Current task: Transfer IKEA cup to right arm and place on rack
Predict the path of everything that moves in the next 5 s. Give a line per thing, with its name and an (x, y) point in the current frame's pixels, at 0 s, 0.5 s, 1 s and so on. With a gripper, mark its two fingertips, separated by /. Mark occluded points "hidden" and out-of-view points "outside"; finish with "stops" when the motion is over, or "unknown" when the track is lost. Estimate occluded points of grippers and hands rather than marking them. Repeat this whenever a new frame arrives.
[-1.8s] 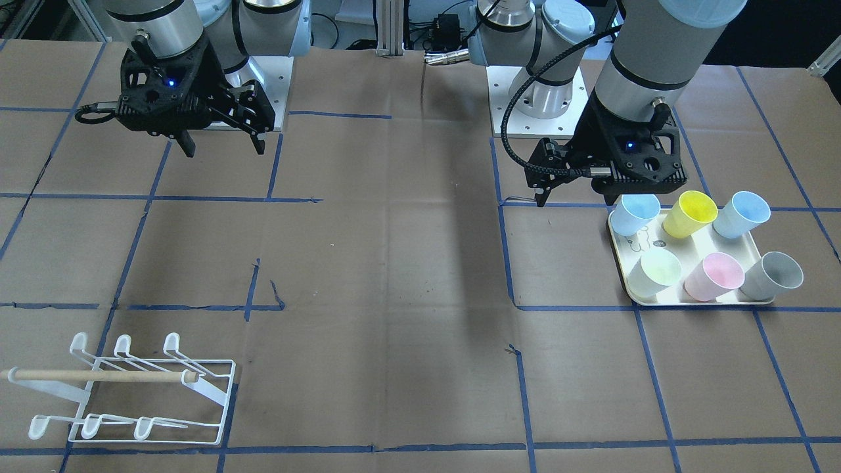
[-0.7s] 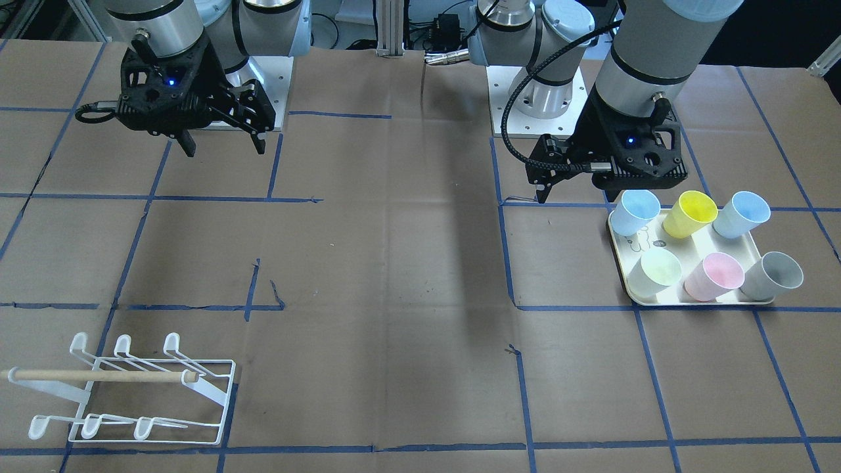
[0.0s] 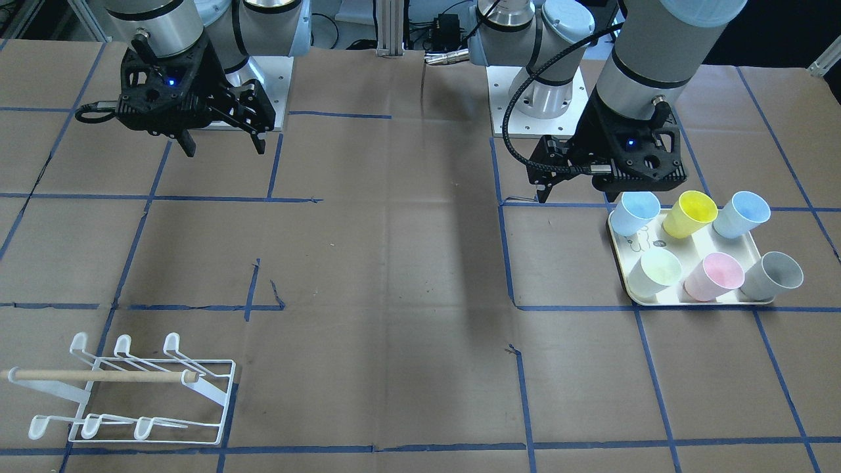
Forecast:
robot's left gripper: (606, 198)/(544, 199) (634, 205)/(574, 208) (712, 210)/(656, 214) (725, 217)/(674, 221) (698, 242)/(650, 245) (666, 247)/(622, 250) (659, 252)/(615, 254) (661, 258)/(618, 260) (656, 262)/(621, 263) (639, 265)/(638, 265) (655, 263)/(654, 263)
robot's right gripper: (260, 149)/(197, 152) (260, 149)/(197, 152) (261, 149)/(197, 152) (261, 149)/(198, 152) (265, 165)/(202, 167) (272, 193)/(216, 187) (298, 200)/(254, 191) (325, 204)/(301, 204) (324, 188)/(312, 195) (321, 178)/(310, 192) (327, 174)/(316, 189)

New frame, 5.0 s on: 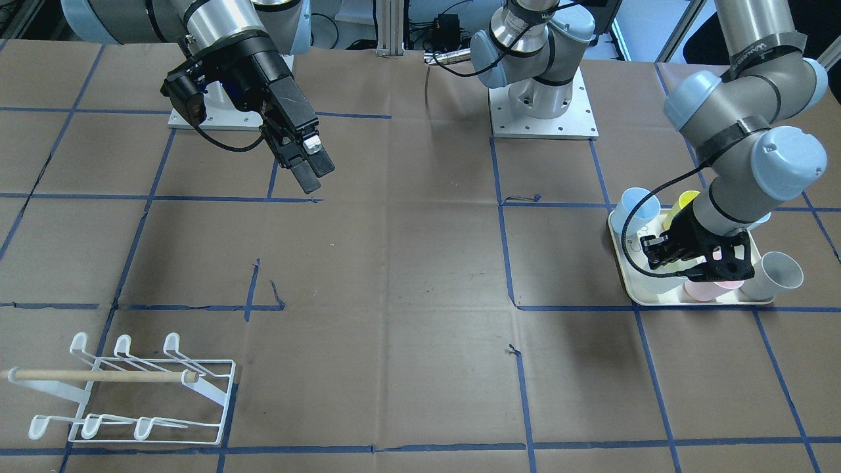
white cup: (660, 273) (672, 283) (684, 292) (666, 304) (611, 319) (545, 300) (478, 268) (448, 245) (418, 221) (410, 215) (409, 214)
robot's left gripper: (654, 264)/(652, 264) (691, 251)/(689, 251) (695, 256)/(693, 256) (656, 291)/(654, 290) (605, 287)/(604, 286) (540, 287)/(539, 285) (475, 241)/(474, 239) (441, 214)/(440, 213) (416, 195)/(415, 194) stops
robot's right gripper: (326, 174)/(315, 190) (329, 171)/(324, 186) (319, 155)/(322, 177) (325, 154)/(329, 175) (336, 156)/(332, 177) (340, 155)/(333, 177) (344, 158)/(343, 174) (352, 164)/(351, 178) (370, 172)/(365, 185) (377, 181)/(371, 191) (382, 192)/(377, 200)

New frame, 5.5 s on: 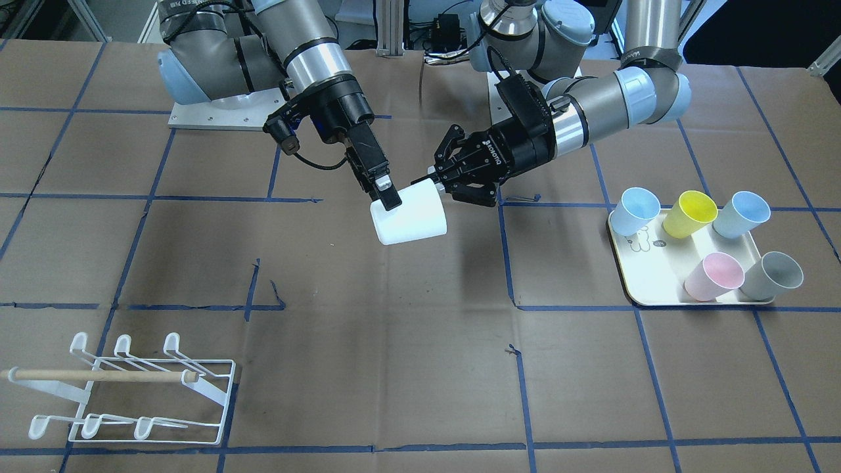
white cup: (409, 213) (409, 213) (409, 213) (409, 213) (409, 213) (409, 213) (410, 213) (408, 215) (346, 244) (273, 279) (179, 325)
robot's left gripper: (413, 192)/(412, 191) (412, 191)/(412, 190) (412, 191)/(412, 189) (412, 191)/(412, 190) (412, 191)/(412, 190) (413, 192)/(412, 189) (424, 206)/(409, 173) (469, 228)/(438, 177) (551, 260)/(502, 214) (649, 300)/(583, 268) (669, 290)/(602, 274)
robot's right gripper: (394, 207)/(388, 212) (402, 215)/(396, 219) (403, 217)/(397, 220) (404, 219)/(398, 222) (405, 222)/(400, 224) (406, 222)/(401, 224) (406, 221)/(401, 224) (404, 224)/(399, 226) (362, 247)/(362, 247) (268, 283)/(259, 286) (183, 328)/(149, 331)

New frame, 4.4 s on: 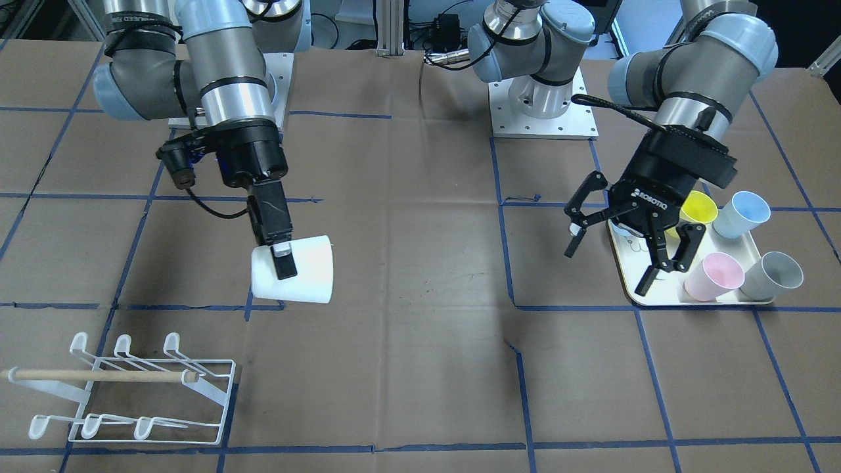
white cup: (293, 269) (198, 316) (123, 364) (94, 419) (97, 437) (121, 429) (144, 431) (155, 434) stops
robot's left gripper: (631, 293)/(567, 258) (673, 296)/(606, 277) (640, 256)/(577, 251) (619, 216)/(556, 216) (611, 193)/(548, 193) (641, 167)/(582, 171) (672, 149)/(620, 151) (687, 153)/(639, 152) (674, 180)/(628, 178) (657, 199)/(614, 195) (641, 203)/(600, 200)
robot's right gripper: (292, 275)/(286, 277) (198, 317)/(170, 320) (131, 369)/(77, 370) (102, 438)/(38, 439) (127, 445)/(66, 446) (145, 437)/(88, 438) (159, 432)/(98, 433) (161, 425)/(86, 427) (155, 377)/(71, 380) (220, 275)/(143, 283) (267, 225)/(230, 237)

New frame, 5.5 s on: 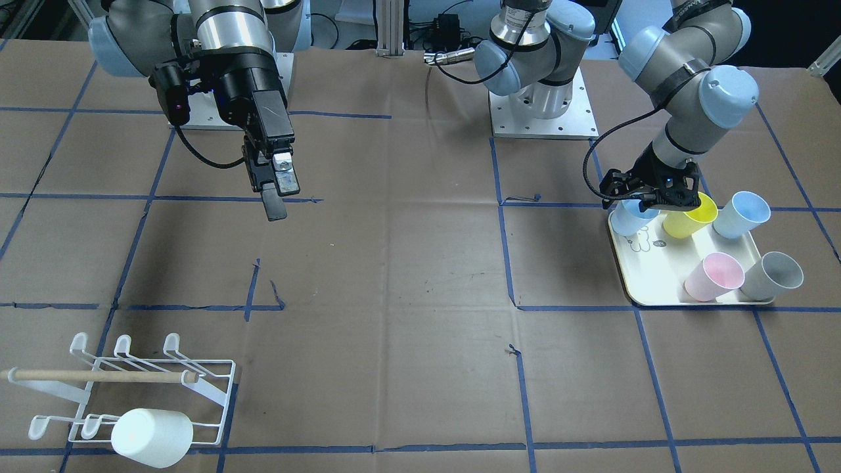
light blue cup: (635, 212) (640, 215) (658, 214) (700, 209) (722, 244) (699, 276) (622, 306) (544, 336) (487, 320) (447, 284) (430, 270)
robot's left gripper: (640, 207)/(603, 205) (626, 210)/(618, 209) (642, 208)/(641, 208) (697, 189)/(696, 189) (734, 212)/(733, 212) (701, 268)/(700, 267) (639, 298)/(638, 297) (540, 306)/(539, 304) (476, 292)/(475, 290) (450, 251)/(449, 250) (435, 238)/(434, 237)
robot's right gripper: (288, 196)/(279, 219) (282, 186)/(285, 211) (281, 189)/(284, 213) (282, 190)/(285, 214) (284, 203)/(287, 224) (285, 207)/(288, 227) (285, 207)/(288, 227) (286, 207)/(291, 226) (308, 201)/(323, 215) (338, 194)/(349, 207) (358, 207)/(366, 215)

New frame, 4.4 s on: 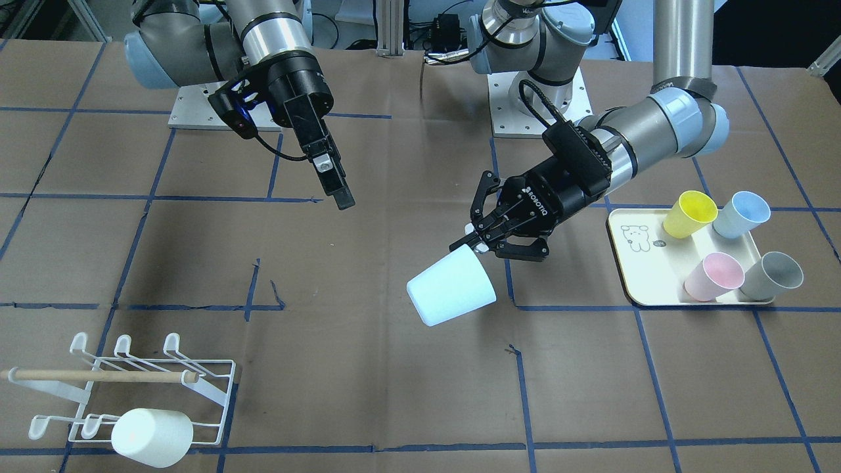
light blue cup: (451, 286) (434, 273) (422, 263) stops
robot's left gripper: (453, 256)/(452, 255) (441, 242)/(440, 240) (425, 232)/(424, 231) stops
robot's right gripper: (335, 194)/(347, 207) (352, 204)/(360, 213) (375, 218)/(382, 222) (382, 234)/(388, 236) (388, 253)/(393, 253) (400, 267)/(403, 265) (407, 268)/(408, 265) (408, 270)/(409, 266) stops

